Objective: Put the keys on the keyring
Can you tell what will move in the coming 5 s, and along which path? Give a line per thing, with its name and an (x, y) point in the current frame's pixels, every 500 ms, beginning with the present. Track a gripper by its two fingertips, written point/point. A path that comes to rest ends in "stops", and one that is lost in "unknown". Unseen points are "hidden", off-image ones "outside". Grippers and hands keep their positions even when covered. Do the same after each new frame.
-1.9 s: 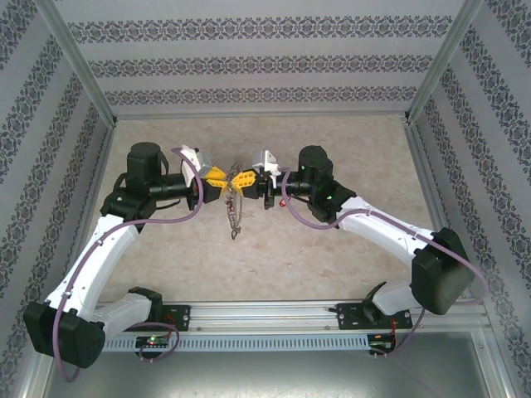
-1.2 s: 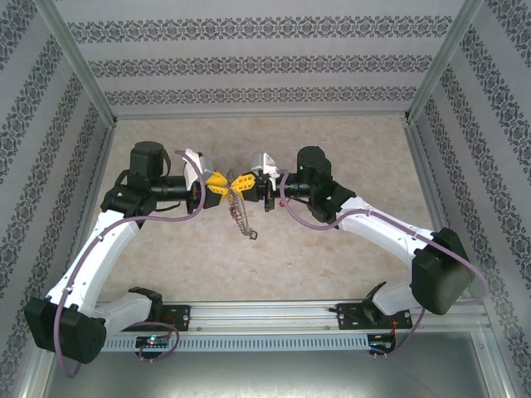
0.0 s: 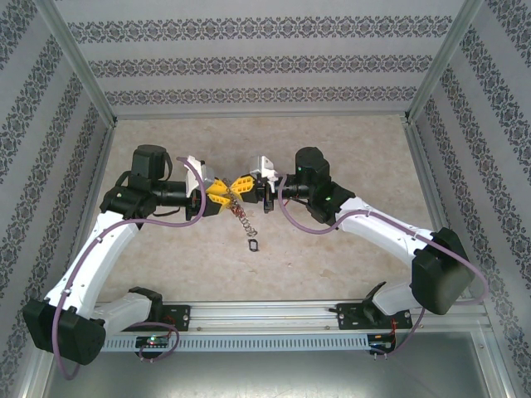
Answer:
large metal keyring with tagged keys: (236, 208) (236, 211) (236, 214) (236, 217) (236, 218) (233, 219) (231, 214) (234, 211) (235, 215) (233, 221) (233, 221)
robot's left gripper: (229, 192)/(230, 202) (230, 194)/(231, 194) (229, 201)/(229, 201) (231, 204)/(231, 205) (232, 206)/(232, 207) (232, 207)/(232, 207) (231, 196)/(232, 202) (232, 196)/(232, 196) (232, 203)/(232, 203) (230, 210)/(230, 211) (230, 211)/(230, 211)
robot's right gripper: (232, 189)/(232, 189) (232, 190)/(232, 190) (236, 201)/(236, 190) (236, 208)/(235, 198) (233, 208)/(232, 202) (232, 203)/(232, 203) (231, 191)/(231, 191) (234, 189)/(234, 189) (238, 197)/(240, 189) (236, 209)/(235, 198) (235, 209)/(234, 209)

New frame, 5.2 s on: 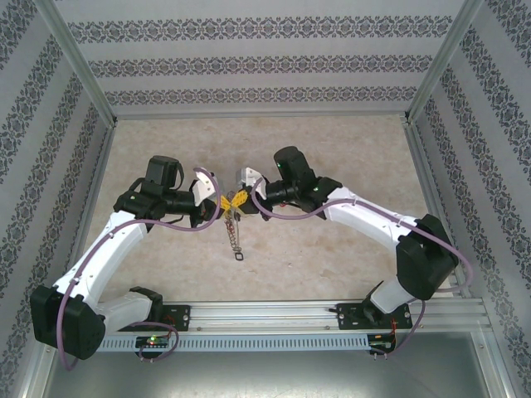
large metal keyring with tagged keys: (233, 221) (231, 203) (231, 198) (234, 199) (225, 214) (222, 218) (237, 222) (244, 227) stops
robot's left gripper: (230, 206)/(230, 209) (230, 191)/(232, 198) (230, 193)/(233, 199) (220, 189)/(226, 202) (180, 179)/(199, 186) (169, 189)/(187, 189) (192, 199)/(208, 202) (194, 204)/(210, 206) (210, 210)/(224, 217) (209, 204)/(223, 213) (209, 204)/(223, 213)
robot's right gripper: (233, 205)/(233, 205) (233, 186)/(233, 186) (232, 171)/(233, 171) (236, 180)/(236, 180) (225, 201)/(225, 201) (226, 201)/(226, 201) (258, 207)/(258, 207) (268, 215)/(274, 212) (273, 229)/(277, 222) (266, 239)/(269, 233) (260, 238)/(264, 235)

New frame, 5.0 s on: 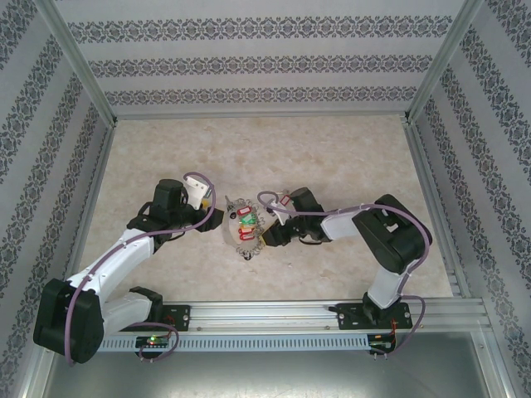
large metal keyring with tagged keys: (244, 227) (245, 229) (246, 229) (246, 233) (250, 222) (252, 214) stops
robot's left gripper: (209, 204)/(223, 213) (211, 206)/(225, 214) (229, 216)/(237, 227) (233, 214)/(241, 226) (221, 210)/(233, 218) (216, 217)/(229, 223) (206, 218)/(219, 222) stops
robot's right gripper: (260, 239)/(264, 235) (259, 239)/(259, 238) (257, 236)/(257, 236) (255, 241)/(255, 241) (265, 228)/(265, 228) (266, 232)/(270, 224) (262, 242)/(265, 235) (256, 232)/(259, 226) (256, 241)/(259, 235) stops

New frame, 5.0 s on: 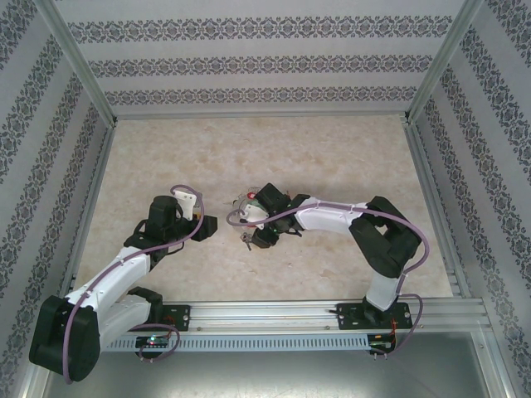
robot's left gripper: (204, 217)/(217, 220) (204, 217)/(217, 220) (211, 214)/(223, 219) (222, 204)/(232, 210) (223, 207)/(233, 215) (217, 208)/(228, 215) (212, 212)/(224, 218) (211, 214)/(223, 218) (211, 215)/(223, 220) (211, 216)/(223, 219) (220, 213)/(231, 219)
robot's right gripper: (256, 241)/(260, 234) (259, 235)/(259, 235) (255, 212)/(255, 212) (263, 225)/(264, 224) (272, 231)/(275, 228) (266, 237)/(270, 233) (258, 236)/(265, 234) (260, 235)/(266, 234) (259, 237)/(261, 236) (267, 230)/(267, 230) (271, 220)/(271, 220)

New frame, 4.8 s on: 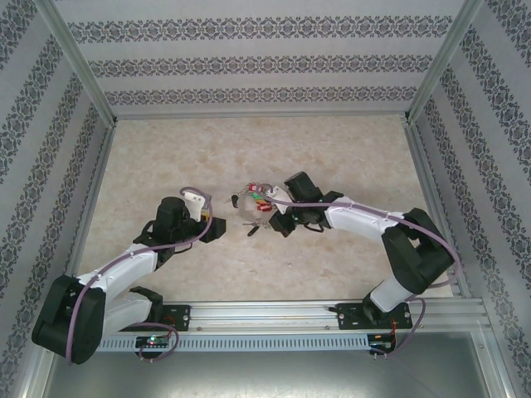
large metal keyring with tagged keys: (256, 206) (256, 213) (256, 219) (256, 226) (256, 228) (255, 230) (254, 232) (255, 235) (255, 237) (255, 237) (257, 241)
robot's left gripper: (216, 218)/(227, 222) (230, 200)/(237, 210) (243, 197)/(247, 210) (251, 201)/(253, 215) (249, 202)/(252, 215) (247, 200)/(250, 209) (250, 209)/(250, 209) (248, 218)/(248, 218) (249, 219)/(249, 220) (249, 216)/(250, 225) (252, 215)/(253, 223)
robot's right gripper: (271, 223)/(272, 223) (267, 214)/(267, 214) (266, 209)/(266, 209) (262, 204)/(262, 204) (257, 197)/(257, 197) (254, 202)/(254, 202) (253, 208)/(254, 205) (257, 221)/(256, 210) (255, 224)/(254, 219) (256, 220)/(256, 219) (256, 217)/(256, 217)

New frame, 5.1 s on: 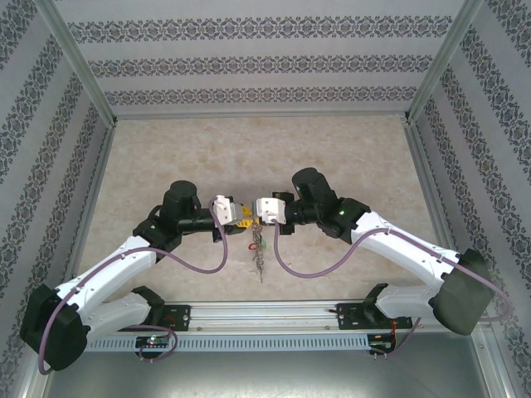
large metal keyring with tagged keys: (258, 242) (252, 235) (250, 232) (253, 233) (253, 229) (249, 224) stops
key with red tag: hidden hidden (283, 198) (283, 198) (283, 198) (283, 198) (279, 198) (272, 198) (266, 197) (268, 204) (279, 205)
robot's left gripper: (252, 215)/(253, 222) (251, 216)/(251, 216) (245, 211)/(245, 212) (249, 214)/(249, 214) (249, 210)/(249, 210) (244, 202)/(244, 202) stops
robot's right gripper: (255, 217)/(255, 217) (257, 221)/(257, 211) (274, 216)/(277, 203) (293, 189)/(302, 181) (299, 185)/(304, 186) (284, 190)/(291, 190) (287, 197)/(292, 197) (289, 194)/(290, 194) (274, 191)/(274, 191) (267, 202)/(267, 202) (290, 202)/(290, 202)

